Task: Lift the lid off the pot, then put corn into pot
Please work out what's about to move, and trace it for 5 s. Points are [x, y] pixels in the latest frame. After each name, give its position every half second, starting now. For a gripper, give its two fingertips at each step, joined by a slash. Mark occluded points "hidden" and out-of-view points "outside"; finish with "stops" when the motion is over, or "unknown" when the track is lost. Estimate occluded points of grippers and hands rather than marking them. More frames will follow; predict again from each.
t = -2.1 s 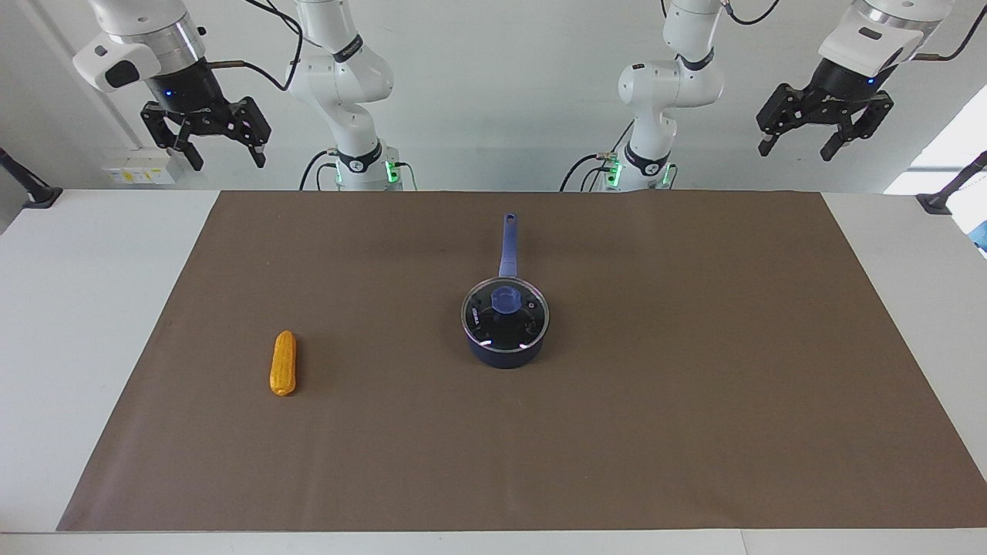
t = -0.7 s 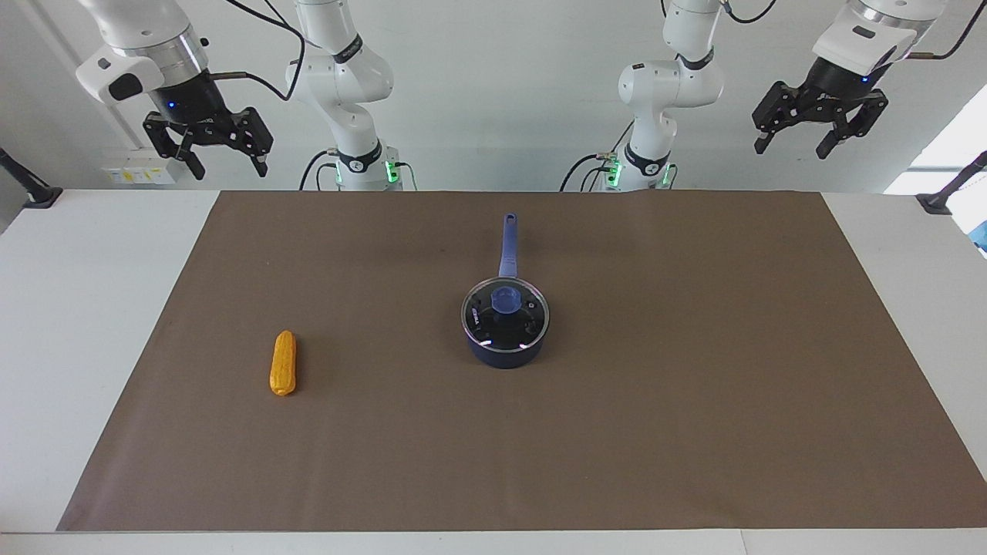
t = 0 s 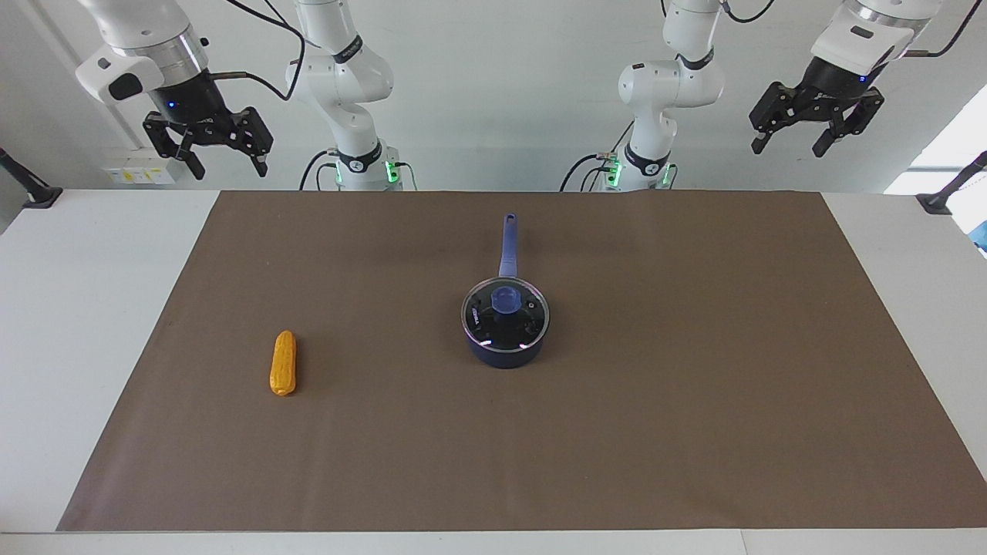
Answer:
robot's left gripper: [761, 149]/[818, 151] [755, 149]/[813, 151] [756, 149]/[814, 151] [753, 148]/[811, 151] [749, 148]/[807, 151] [735, 153]/[794, 158] [672, 197]/[730, 205] [572, 229]/[625, 239] [515, 278]/[564, 283] [494, 296]/[541, 299] [481, 305]/[527, 305]
robot's right gripper: [203, 175]/[262, 173] [203, 175]/[262, 173] [203, 175]/[262, 173] [203, 175]/[262, 173] [203, 175]/[262, 173] [197, 175]/[256, 173] [215, 235]/[272, 233] [245, 349]/[296, 347] [248, 369]/[295, 369] [254, 375]/[300, 374] [270, 378]/[292, 378]

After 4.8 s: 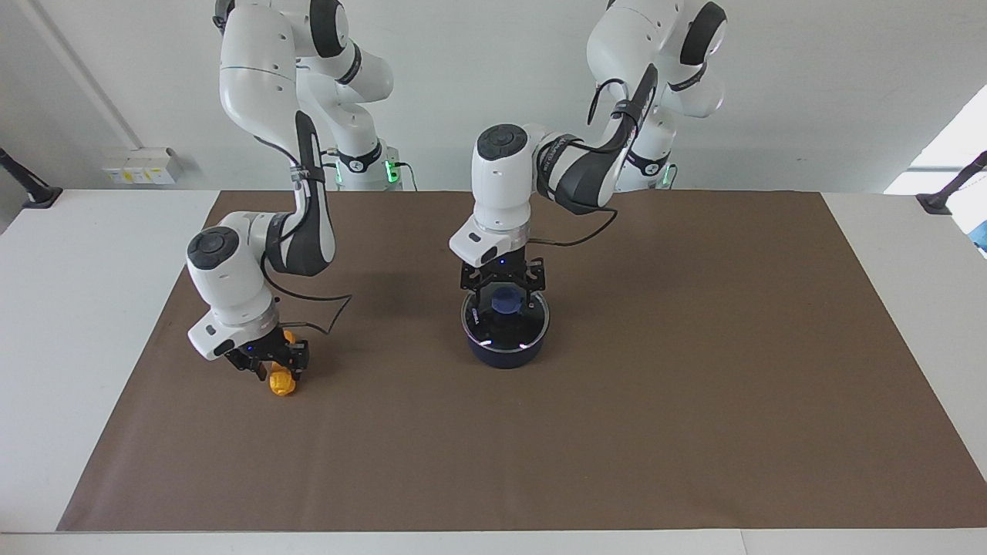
yellow corn cob: [284, 362] [282, 365] [266, 336] [251, 302] [276, 266] [329, 258] [424, 282] [494, 301] [509, 319] stops
glass lid with blue knob: [506, 313] [506, 313] [506, 313] [506, 313] [521, 307] [562, 318] [627, 348] [655, 347] [673, 350] [686, 351] [701, 352]
robot's left gripper: [480, 302]/[526, 303] [484, 307]/[529, 307] [485, 307]/[528, 307] [493, 309]/[521, 309] [499, 297]/[528, 297] [551, 310]/[581, 305] [619, 343]/[649, 339] [644, 340]/[674, 339] [664, 343]/[695, 342] [669, 343]/[699, 343] [679, 344]/[709, 343]
robot's right gripper: [264, 377]/[296, 377] [271, 379]/[292, 378] [255, 351]/[277, 350] [242, 310]/[267, 310] [253, 251]/[277, 251] [310, 264]/[333, 263] [415, 286]/[437, 286] [487, 308]/[508, 309] [499, 324]/[519, 324] stops

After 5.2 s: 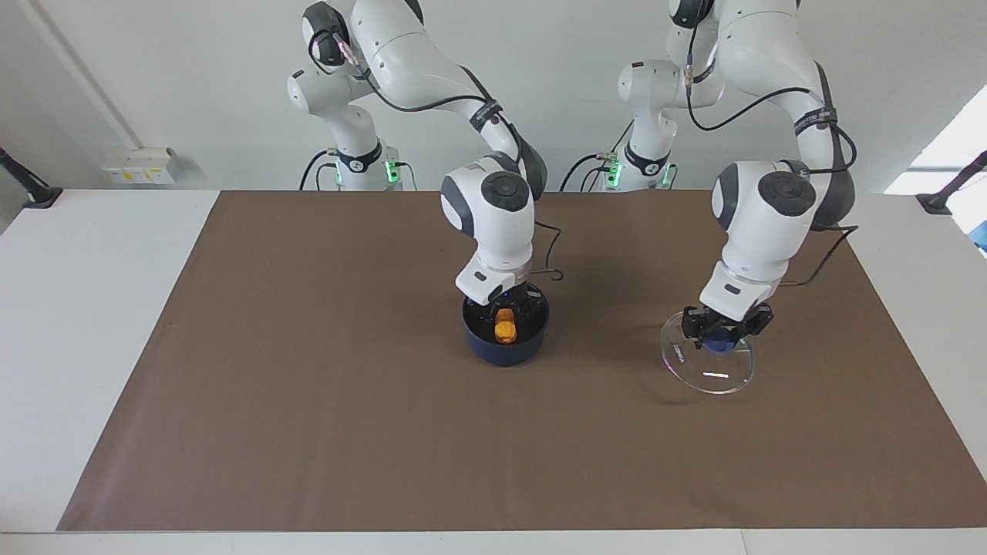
glass lid with blue knob: [708, 353] [738, 358] stops
robot's left gripper: [699, 347]/[729, 346] [734, 353]/[763, 353] [735, 350]/[762, 350] [727, 351]/[754, 351] [721, 348]/[762, 348] [738, 332]/[788, 333] [773, 257]/[831, 259] [760, 161]/[821, 164] stops
robot's right gripper: [494, 328]/[514, 327] [494, 332]/[513, 332] [500, 333]/[520, 332] [488, 331]/[531, 327] [443, 307]/[493, 304] [324, 263]/[379, 263] [241, 220]/[298, 219] [229, 191]/[286, 190] [213, 190]/[269, 192] [217, 187]/[275, 188] [225, 187]/[281, 186]

